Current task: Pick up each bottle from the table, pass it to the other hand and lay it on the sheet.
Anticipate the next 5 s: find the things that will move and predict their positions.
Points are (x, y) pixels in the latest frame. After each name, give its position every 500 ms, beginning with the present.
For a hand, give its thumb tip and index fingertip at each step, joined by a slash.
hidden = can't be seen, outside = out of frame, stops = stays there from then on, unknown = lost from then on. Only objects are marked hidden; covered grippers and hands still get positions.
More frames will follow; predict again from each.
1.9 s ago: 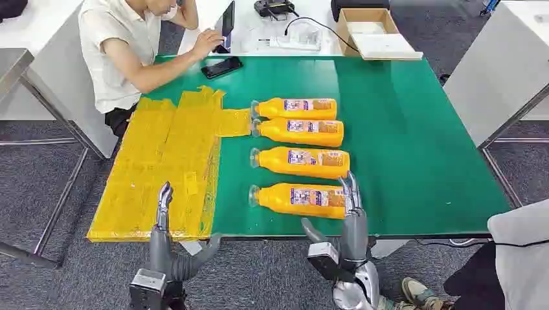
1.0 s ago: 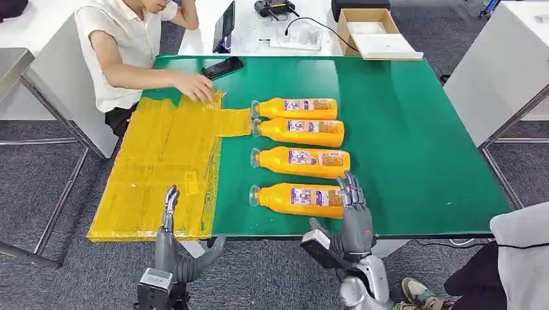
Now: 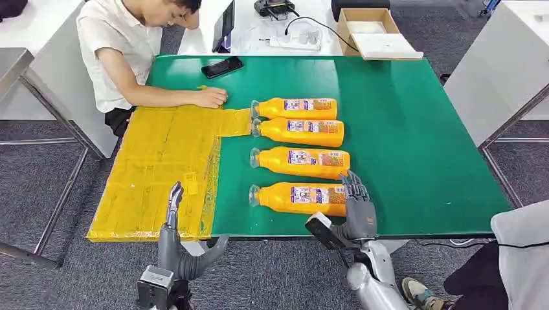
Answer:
orange detergent bottle: (304, 199) (302, 197) (300, 193) (298, 190) (283, 198) (263, 203) (246, 202) (214, 213) (199, 219) (189, 218) (170, 211)
left robot hand: (226, 237)/(179, 182) (228, 237)/(182, 181) (230, 237)/(184, 180) (230, 237)/(185, 180) (222, 231)/(178, 180) (218, 231)/(180, 182) (222, 238)/(192, 185) (225, 241)/(206, 182) (220, 235)/(208, 184) (214, 230)/(199, 194) (197, 222)/(164, 194)
right robot hand: (318, 217)/(342, 176) (318, 214)/(339, 174) (318, 212)/(333, 176) (317, 210)/(330, 177) (307, 220)/(316, 184) (291, 227)/(299, 187) (276, 229)/(285, 186) (249, 239)/(259, 192) (234, 246)/(242, 199) (227, 258)/(241, 200) (258, 256)/(267, 202)
seated person's hand, left in image: (222, 95)/(226, 99) (222, 95)/(226, 99) (208, 79)/(213, 83) (168, 71)/(172, 76) (146, 76)/(150, 80) (149, 81)/(152, 86) (155, 87)/(157, 93) (163, 94)/(166, 100) stops

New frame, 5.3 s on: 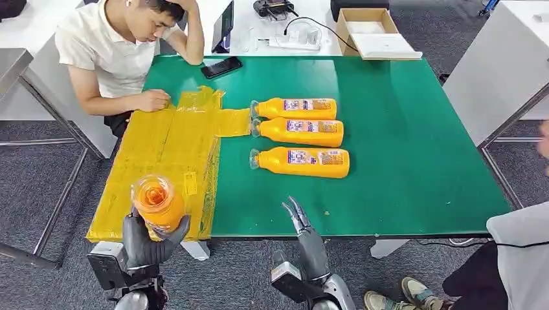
orange detergent bottle: (160, 207) (174, 200) (183, 188) (187, 182) (190, 180) (190, 181) (190, 182) (184, 160) (177, 124) (181, 111) (184, 99)
orange detergent bottle: (302, 162) (302, 162) (302, 162) (302, 162) (303, 163) (307, 168) (309, 180) (307, 191) (304, 186) (299, 184) (293, 181)
left robot hand: (187, 218)/(142, 194) (189, 212)/(172, 182) (194, 200)/(194, 170) (201, 196)/(206, 166) (209, 197)/(212, 164) (210, 198)/(181, 152) (207, 200)/(156, 147) (200, 201)/(145, 148) (204, 198)/(151, 146) (213, 197)/(165, 142) (222, 195)/(179, 138)
right robot hand: (277, 255)/(283, 203) (288, 241)/(295, 191) (286, 232)/(293, 184) (284, 230)/(291, 186) (285, 234)/(292, 188) (284, 245)/(296, 193) (296, 238)/(312, 186) (316, 212)/(335, 170) (319, 203)/(333, 166) (319, 200)/(326, 167) (319, 197)/(319, 168)
seated person's hand, left in image: (166, 94)/(170, 101) (167, 94)/(171, 101) (168, 96)/(171, 102) (168, 96)/(171, 102) (178, 103)/(181, 109) (234, 141)/(237, 151) (268, 171)/(270, 182) (243, 158)/(248, 170) (204, 124)/(214, 137) (205, 125)/(211, 134) (206, 125)/(208, 131)
human hand with red bracelet: (547, 122)/(540, 128) (486, 89)/(463, 99) (496, 75)/(474, 85) outside outside outside outside outside outside outside outside

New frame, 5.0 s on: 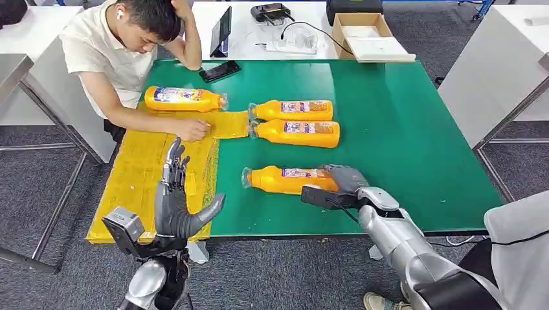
orange detergent bottle: (293, 181) (284, 179) (270, 175) (231, 194) (200, 209) (185, 203) (169, 192) (152, 185) (161, 185) (180, 185) (195, 184)
left robot hand: (222, 195)/(179, 138) (214, 195)/(171, 150) (226, 211)/(187, 166) (241, 227)/(210, 172) (234, 224)/(207, 170) (218, 213)/(192, 170) (202, 201)/(174, 173) (174, 199)/(153, 168) (174, 199)/(166, 165) (189, 199)/(189, 165) (196, 200)/(202, 164)
right robot hand: (319, 197)/(319, 168) (310, 204)/(313, 171) (294, 208)/(303, 169) (261, 229)/(263, 182) (234, 244)/(231, 193) (232, 249)/(233, 198) (237, 259)/(244, 205) (304, 238)/(319, 186) (340, 217)/(357, 167) (334, 215)/(348, 166) (332, 216)/(346, 169)
human hand with red bracelet: outside outside outside outside outside outside outside (472, 86)/(444, 93) (474, 82)/(445, 89) (503, 70)/(481, 76) (548, 54)/(540, 61)

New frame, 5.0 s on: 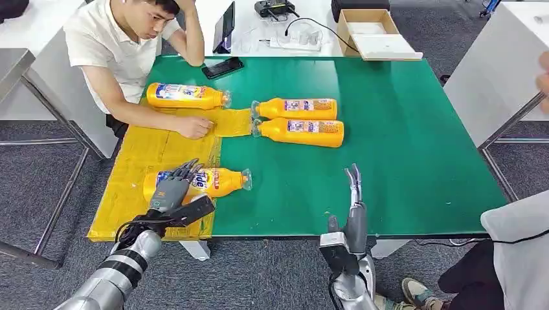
orange detergent bottle: (195, 184) (195, 184) (195, 184) (195, 184) (188, 155) (179, 119) stops
orange detergent bottle: (299, 132) (299, 132) (302, 135) (308, 176) (310, 185) (311, 182) (309, 178) (310, 176) (308, 175) (287, 177) (262, 179)
left robot hand: (196, 200)/(202, 164) (208, 206)/(206, 160) (169, 172)/(136, 143) (155, 175)/(112, 153) (164, 177)/(118, 153) (176, 177)/(129, 149) (212, 179)/(177, 130) (216, 180)/(183, 132) (216, 180)/(184, 132) (218, 195)/(194, 149) (221, 214)/(206, 170)
right robot hand: (332, 216)/(346, 169) (332, 219)/(346, 172) (316, 213)/(339, 168) (314, 206)/(336, 161) (314, 202)/(330, 161) (314, 199)/(323, 161) (319, 195)/(326, 161) (329, 196)/(333, 163) (330, 198)/(335, 167) (309, 207)/(316, 170) (283, 216)/(291, 173)
seated person's hand, left in image: (209, 122)/(212, 128) (208, 122)/(211, 128) (255, 124)/(260, 132) (270, 162)/(274, 172) (242, 145)/(247, 155) (206, 112)/(213, 120) (186, 146)/(190, 153) (184, 149)/(187, 156) stops
seated person's hand, right in image: (180, 9)/(172, 0) (180, 4)/(174, 0) outside outside outside (184, 13)/(167, 2) (176, 22)/(154, 9) (169, 18)/(150, 4) (167, 11)/(156, 1) (169, 10)/(160, 0) (173, 11)/(163, 1)

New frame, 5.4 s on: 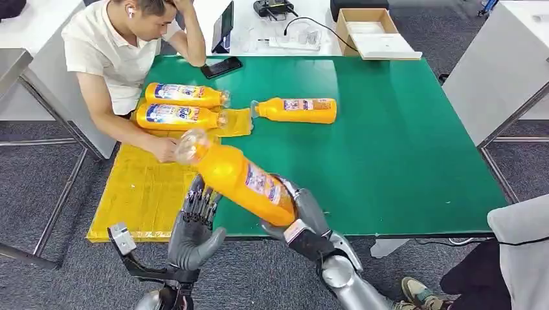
orange detergent bottle: (242, 181) (201, 208) (190, 210) (165, 204) (139, 192) (161, 188) (165, 188) (171, 187) (176, 186) stops
orange detergent bottle: (295, 110) (295, 110) (295, 110) (295, 110) (295, 110) (295, 110) (295, 110) (295, 110) (295, 110) (297, 118) (306, 157)
left robot hand: (223, 229)/(216, 187) (226, 228)/(212, 174) (218, 225)/(201, 182) (193, 215)/(176, 181) (160, 206)/(129, 170) (170, 206)/(166, 170) (173, 201)/(172, 169) (190, 203)/(192, 167) (204, 203)/(197, 163) (203, 201)/(158, 153) (187, 202)/(126, 156)
right robot hand: (262, 224)/(272, 176) (234, 247)/(237, 196) (226, 261)/(229, 200) (254, 267)/(250, 210) (322, 237)/(329, 192) (318, 229)/(326, 189) (314, 228)/(322, 192) (312, 229)/(320, 192) (311, 231)/(320, 193) (307, 235)/(322, 193) (307, 227)/(327, 180)
seated person's hand, left in image: (181, 145)/(184, 152) (182, 144)/(187, 150) (166, 138)/(171, 144) (136, 122)/(139, 128) (131, 119)/(135, 125) (131, 119)/(135, 126) (132, 119)/(136, 126) (133, 119)/(137, 126) (158, 114)/(164, 122) (242, 108)/(249, 117) (270, 148)/(271, 161)
seated person's hand, right in image: (176, 11)/(166, 1) (180, 12)/(168, 2) (183, 13)/(169, 1) (184, 14)/(169, 2) (184, 11)/(175, 1) (181, 9)/(175, 0) (179, 4)/(174, 0) (183, 7)/(178, 0) (187, 9)/(182, 0) (195, 10)/(190, 0) (207, 14)/(202, 2)
human hand with red bracelet: outside outside outside outside (502, 45)/(474, 52) (461, 60)/(437, 67) (489, 57)/(466, 67) outside outside outside outside

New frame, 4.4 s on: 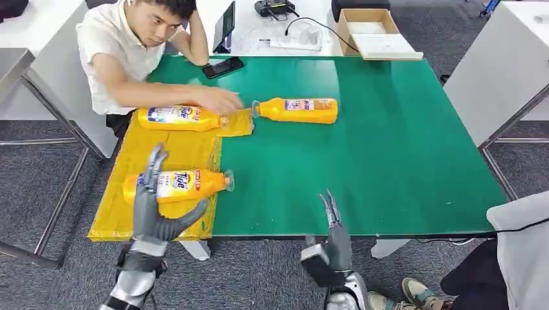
orange detergent bottle: (176, 186) (176, 186) (176, 186) (172, 164) (172, 145) (172, 137) stops
orange detergent bottle: (295, 110) (306, 150) (305, 187) (300, 186) (301, 184) (307, 181) (294, 180) (273, 176) (248, 191) (221, 211) (214, 223)
left robot hand: (207, 201)/(166, 152) (186, 202)/(125, 157) (189, 203)/(130, 155) (195, 194)/(140, 146) (217, 193)/(175, 135) (230, 195)/(197, 134) (230, 197)/(195, 138) (213, 200)/(168, 146) (213, 216)/(176, 156) (218, 235)/(194, 166) (227, 240)/(216, 176)
right robot hand: (308, 236)/(321, 195) (305, 229)/(326, 182) (317, 216)/(329, 171) (314, 204)/(321, 163) (320, 206)/(315, 163) (334, 207)/(323, 167) (320, 204)/(314, 170) (303, 207)/(297, 168) (275, 228)/(271, 182) (243, 252)/(243, 199) (230, 264)/(228, 208)
seated person's hand, left in image: (235, 99)/(243, 107) (271, 144)/(273, 156) (265, 165)/(262, 183) (201, 158)/(204, 168) (157, 164)/(156, 175) (143, 167)/(140, 178) stops
seated person's hand, right in image: (192, 9)/(186, 0) (208, 14)/(204, 2) (204, 14)/(193, 1) (185, 10)/(175, 1) (162, 7)/(155, 0) (141, 11)/(129, 3) (145, 14)/(133, 7) (154, 14)/(140, 8) (157, 15)/(142, 8) (160, 16)/(144, 9) (163, 12)/(148, 1)

